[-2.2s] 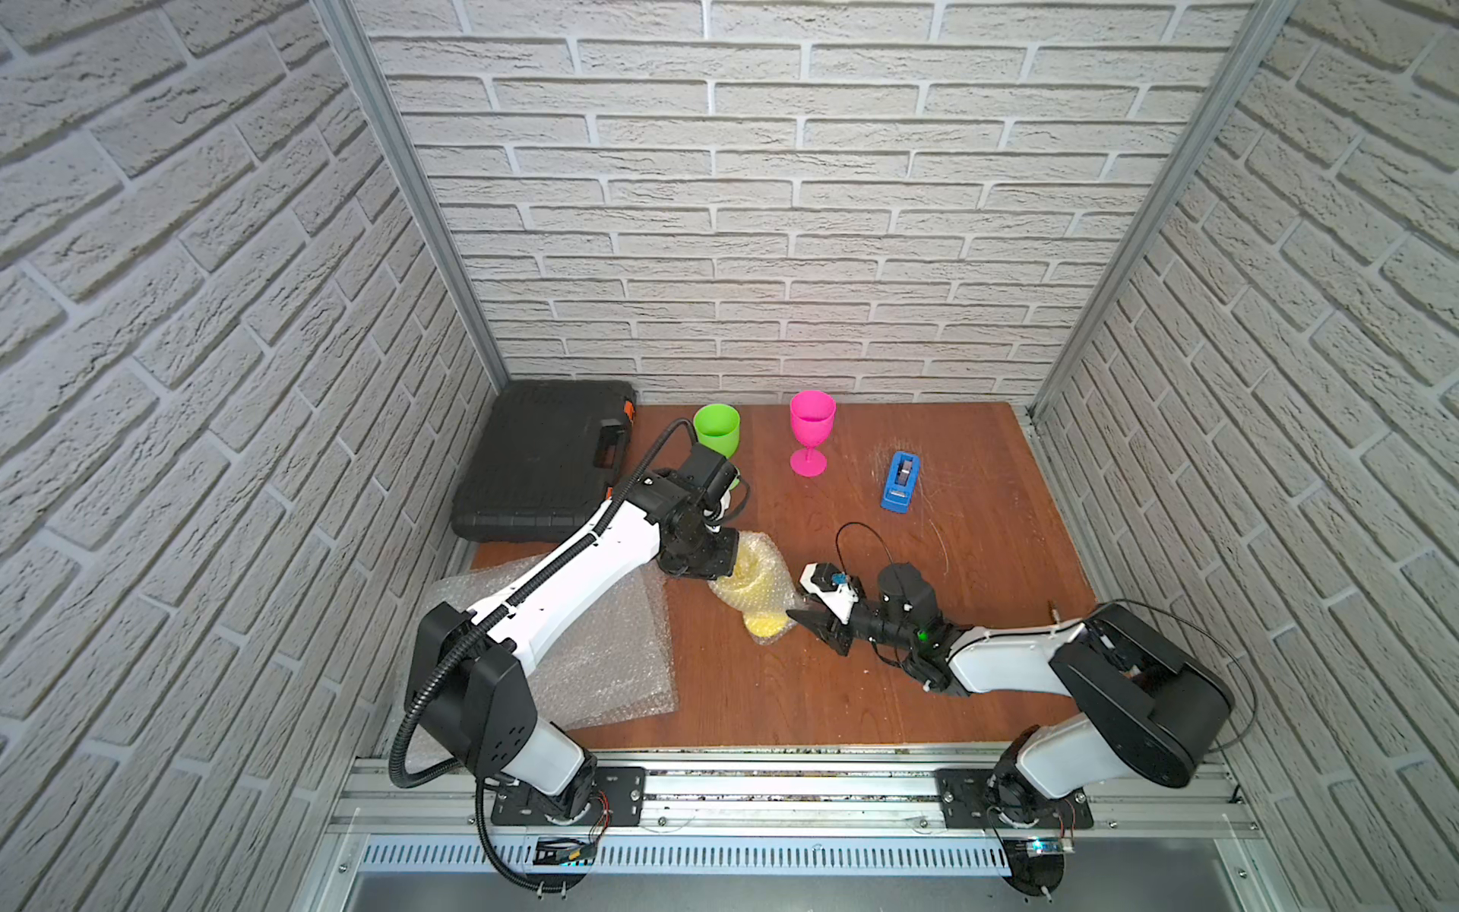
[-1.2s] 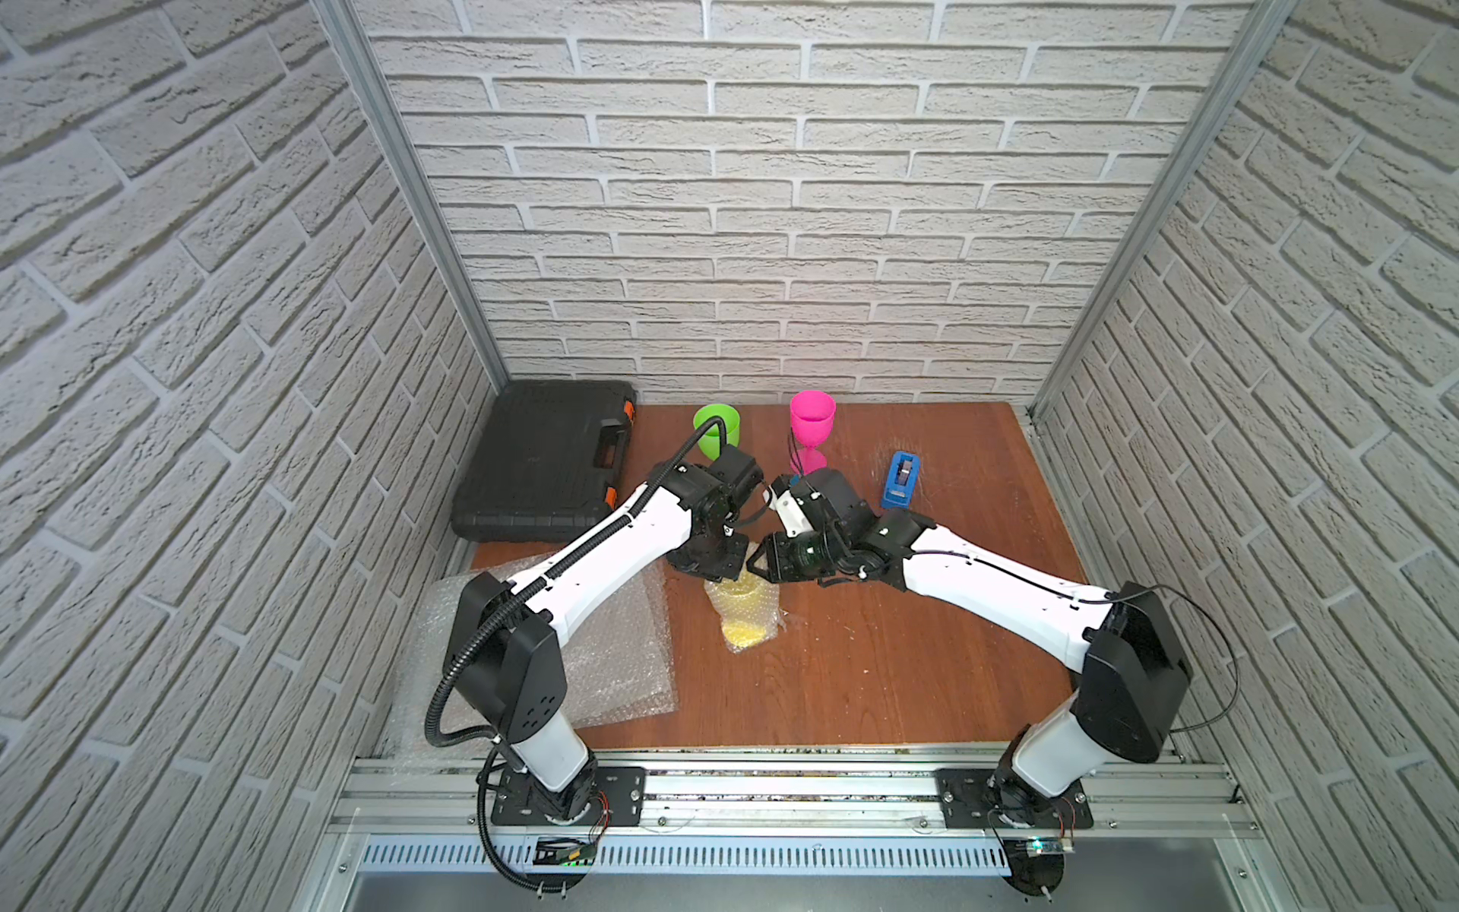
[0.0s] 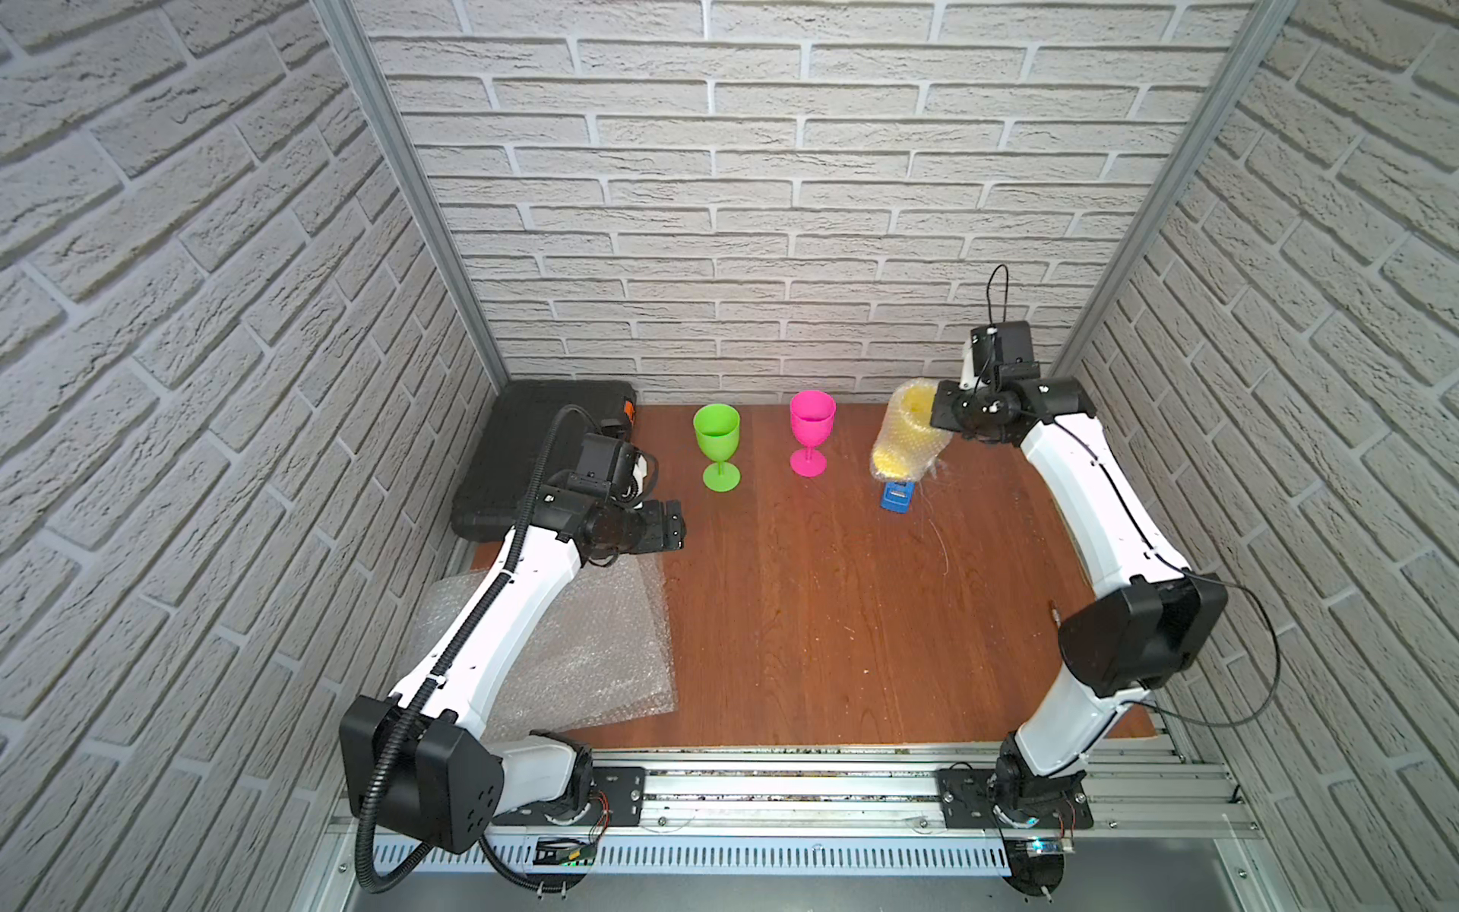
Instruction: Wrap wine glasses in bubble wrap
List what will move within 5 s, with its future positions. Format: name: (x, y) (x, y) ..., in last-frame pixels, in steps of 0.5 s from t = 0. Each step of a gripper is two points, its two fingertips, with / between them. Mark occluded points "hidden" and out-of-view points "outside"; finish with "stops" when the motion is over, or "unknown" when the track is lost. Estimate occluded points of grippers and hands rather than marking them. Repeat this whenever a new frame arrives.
bubble-wrapped yellow wine glass: (910, 431) (967, 429) (963, 426) (964, 426) (964, 426) (964, 426) (964, 426) hidden hidden (964, 426) (964, 426)
clear bubble wrap sheet: (543, 643) (543, 643) (543, 643) (543, 643) (543, 643) (543, 643) (555, 639) (653, 625) (772, 608) (786, 601) (786, 598)
robot's left gripper: (630, 537)/(684, 530) (624, 550)/(674, 544) (625, 557)/(674, 550) (624, 559)/(672, 553) (619, 595)/(660, 591) (633, 602)/(647, 600) (638, 581)/(640, 581) (784, 549)/(785, 549) (889, 560)/(890, 560) (877, 572)/(896, 574) (769, 563)/(795, 561)
robot's right gripper: (946, 412)/(948, 412) (998, 409)/(1000, 410) (987, 404)/(1004, 410) (1011, 364)/(1032, 371) (927, 420)/(944, 424) (902, 439)/(916, 440) (906, 437)/(920, 439) (911, 440)/(924, 442) (912, 455)/(922, 456) (916, 459)/(927, 460) (887, 515)/(897, 517)

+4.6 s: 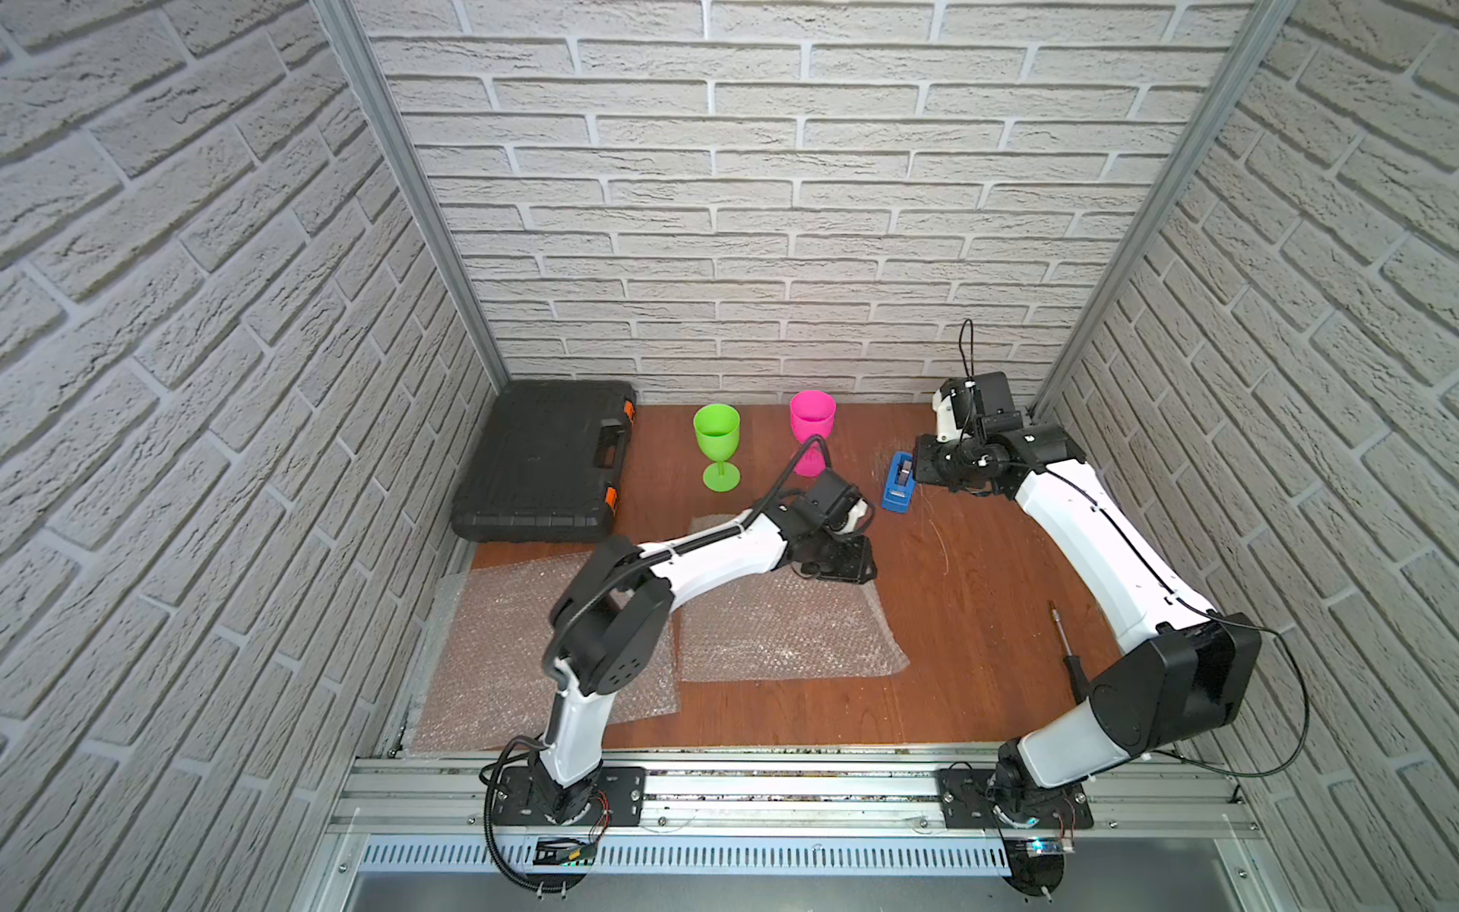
pink wine glass: (812, 431) (812, 431) (812, 431) (812, 431) (812, 431) (812, 431) (812, 431) (812, 431) (816, 431) (826, 440) (820, 482)
clear bubble wrap sheet: (784, 600) (787, 597) (792, 597) (800, 600) (819, 609) stops
robot's left gripper: (855, 571)/(876, 573) (778, 566)/(805, 565) (711, 556)/(740, 552) (678, 594)/(710, 589) (700, 609)/(731, 605) (674, 566)/(708, 560) (651, 562)/(701, 553) (651, 564)/(700, 555) (653, 568)/(702, 559) (675, 588)/(715, 582) (689, 615)/(713, 612)
robot's right gripper: (914, 464)/(925, 465) (886, 517)/(897, 520) (869, 533)/(882, 536) (864, 582)/(876, 585) (888, 595)/(903, 598) (849, 499)/(893, 498) (810, 447)/(845, 432) (793, 432)/(827, 414) (796, 423)/(823, 408) (813, 414)/(842, 400) (793, 491)/(821, 493)

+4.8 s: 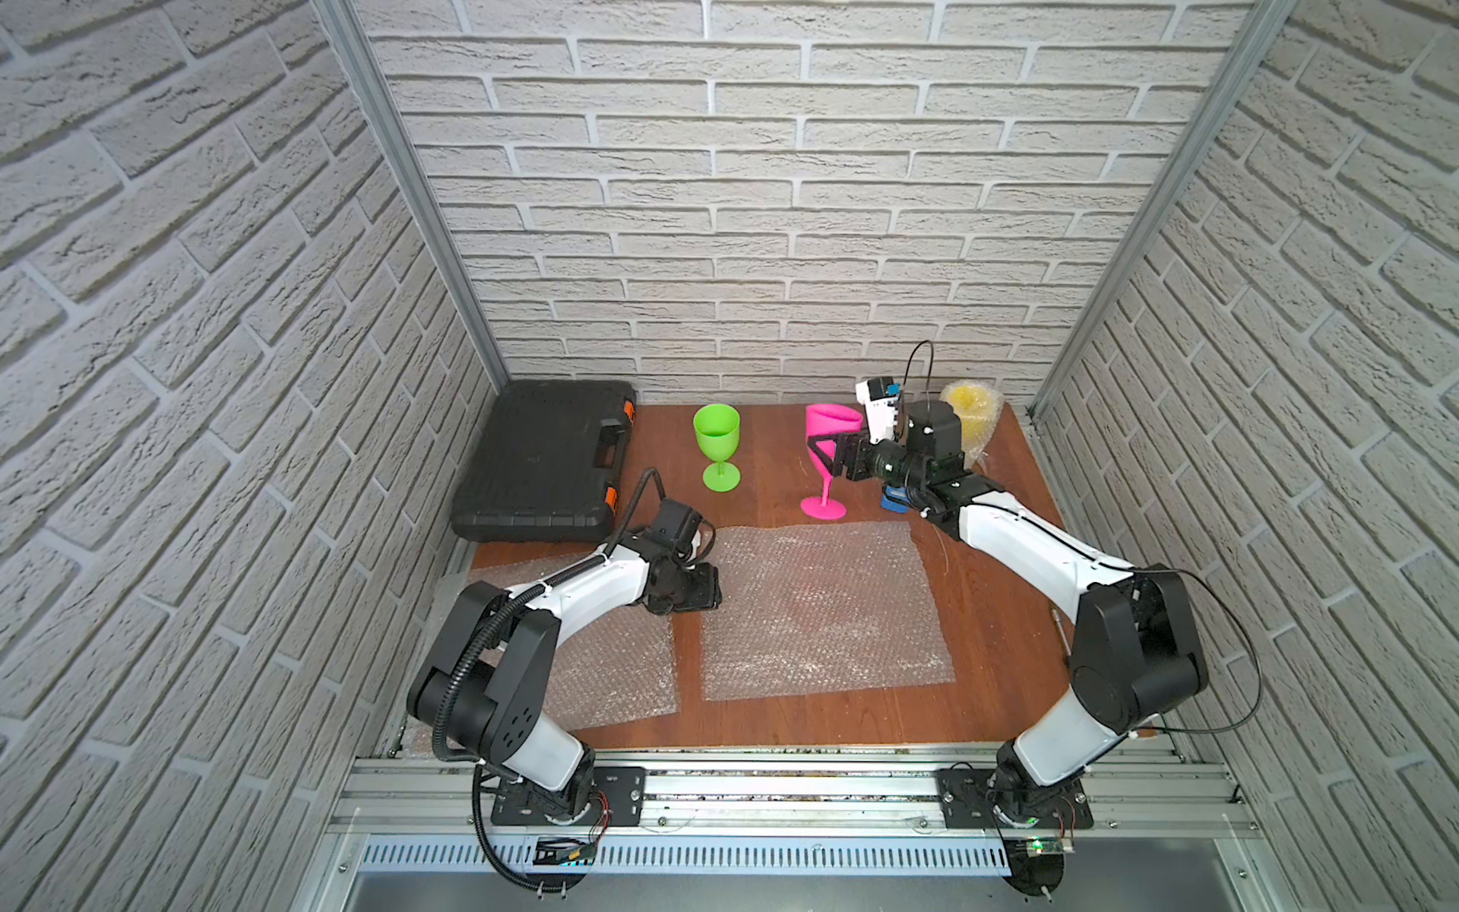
pink wine glass: (830, 456) (806, 521) (782, 586) (768, 624) (768, 622) (768, 619) (767, 612) (776, 602) (794, 605) stops
robot's left gripper: (689, 604)/(720, 600) (708, 610)/(717, 609) (715, 608)/(715, 608) (700, 617)/(721, 613) (722, 614)/(723, 614) (720, 606)/(721, 606) (720, 598)/(721, 598) (743, 569)/(744, 569) (799, 575)/(800, 575) (816, 582)/(817, 582) (818, 583)/(819, 583)
robot's right gripper: (810, 440)/(837, 435) (773, 550)/(804, 557) (742, 586)/(777, 594) (744, 597)/(779, 605) (744, 595)/(779, 603) (746, 589)/(782, 595) (755, 557)/(800, 566) (816, 612)/(826, 614) (808, 612)/(813, 613) (827, 573)/(840, 580) (814, 558)/(818, 560)

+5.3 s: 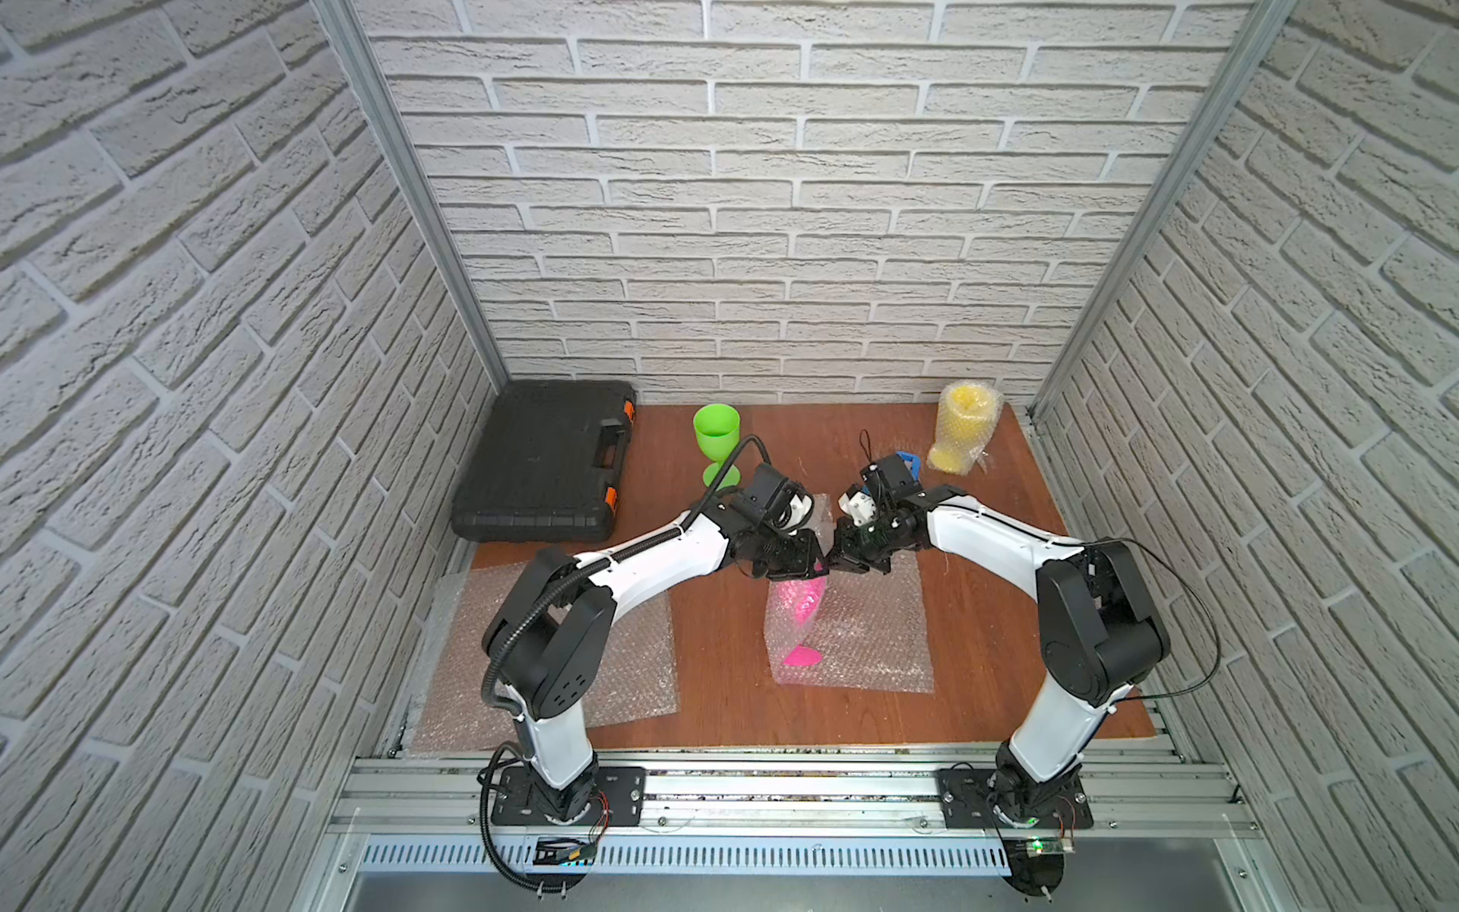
clear bubble wrap sheet: (846, 606) (851, 606) (857, 606) (851, 603) (831, 598) (820, 599) (818, 600) stops
robot's left gripper: (812, 573)/(829, 572) (779, 553)/(825, 553) (787, 581)/(840, 585) (793, 586)/(840, 588) (780, 588)/(817, 583) (772, 590)/(805, 583) (773, 591)/(806, 585) (770, 587)/(804, 583) (763, 584)/(804, 584) (758, 583)/(802, 584) (747, 582)/(800, 586)
robot's right gripper: (825, 564)/(825, 564) (847, 581)/(847, 581) (850, 577)/(850, 577) (864, 567)/(875, 572) (839, 625)/(844, 627) (796, 650)/(799, 652) (822, 617)/(827, 618) (801, 567)/(804, 569) (817, 555)/(826, 560) (798, 610)/(813, 618) (803, 612)/(806, 614)

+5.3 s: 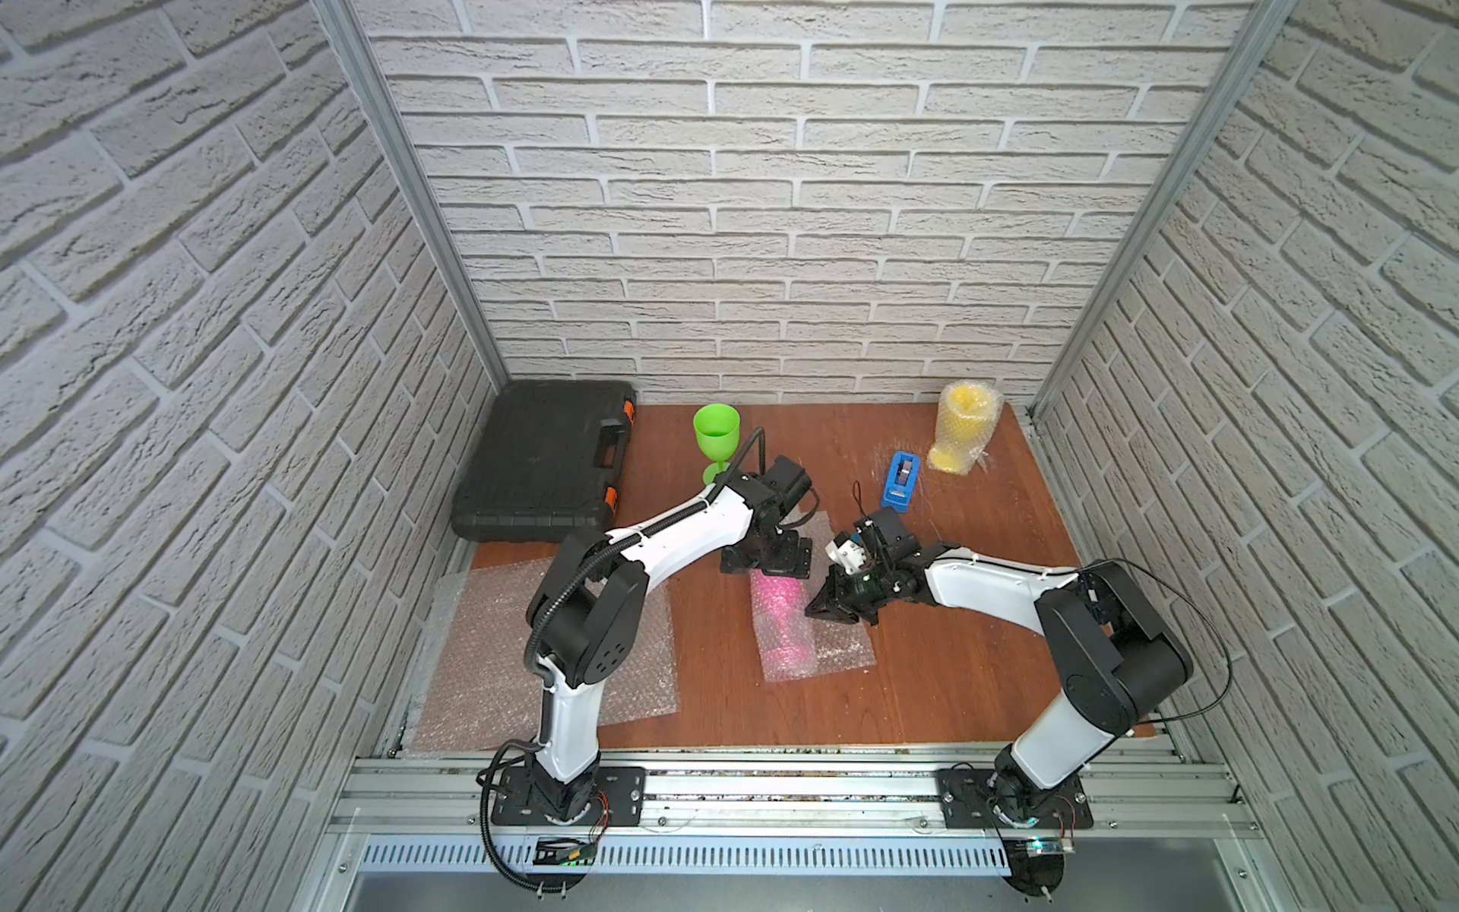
pink wine glass: (782, 613) (791, 613) (796, 611) (796, 611) (792, 611) (793, 609) (806, 580) (810, 581) (807, 608) (803, 619) (802, 624)
clear bubble wrap sheet: (805, 600) (812, 597) (805, 593) (803, 593) (797, 591) (794, 589) (802, 558) (799, 568) (785, 612) (782, 626) (782, 631)
robot's left gripper: (746, 570)/(800, 574) (744, 573)/(798, 572) (766, 574)/(814, 572) (768, 573)/(816, 572) (766, 574)/(814, 573) (762, 571)/(812, 570) (727, 525)/(783, 526) (647, 507)/(703, 502) (668, 506)/(712, 518) (742, 580)/(765, 616) (772, 593)/(786, 626)
robot's right gripper: (807, 612)/(809, 614) (816, 612)/(817, 613) (838, 601)/(861, 612) (815, 606)/(847, 622) (801, 624)/(821, 629) (812, 624)/(812, 624) (832, 613)/(832, 613) (863, 574)/(863, 574) (862, 588)/(862, 587) (855, 597)/(855, 596) (847, 599)/(847, 598)

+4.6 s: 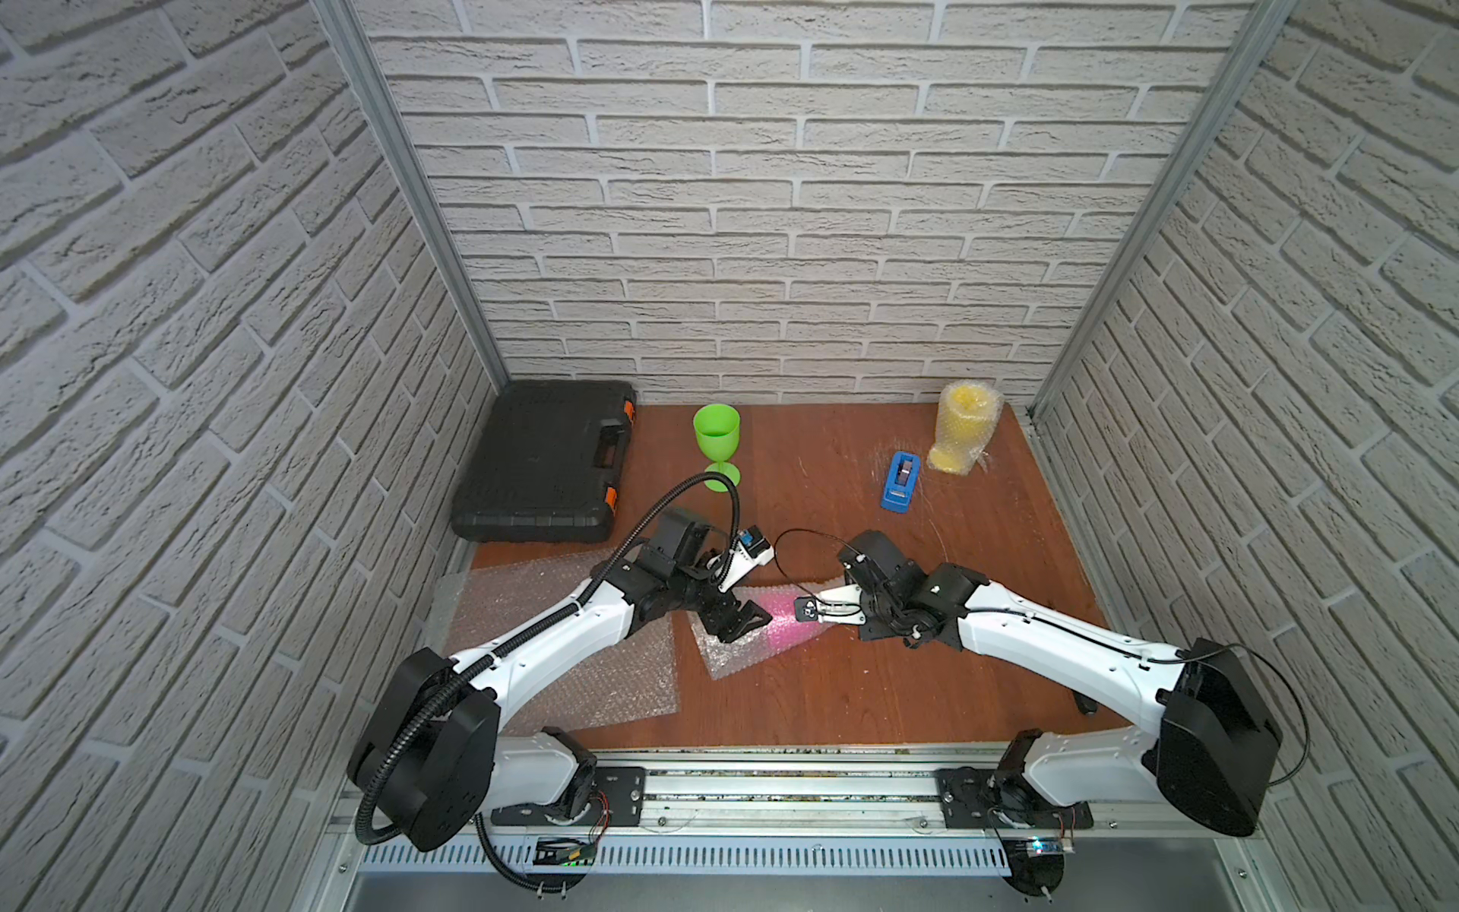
robot's left gripper: (747, 583)/(769, 620) (777, 598)/(788, 626) (784, 610)/(785, 612) stops
robot's right gripper: (851, 596)/(851, 595) (847, 599)/(847, 598) (847, 601)/(847, 601) (856, 575)/(863, 547) (877, 472)/(891, 472) (893, 486)/(906, 490) (894, 485)/(905, 488) (900, 486)/(900, 486) (907, 492)/(907, 492) (892, 566)/(892, 566) (871, 579)/(897, 585)

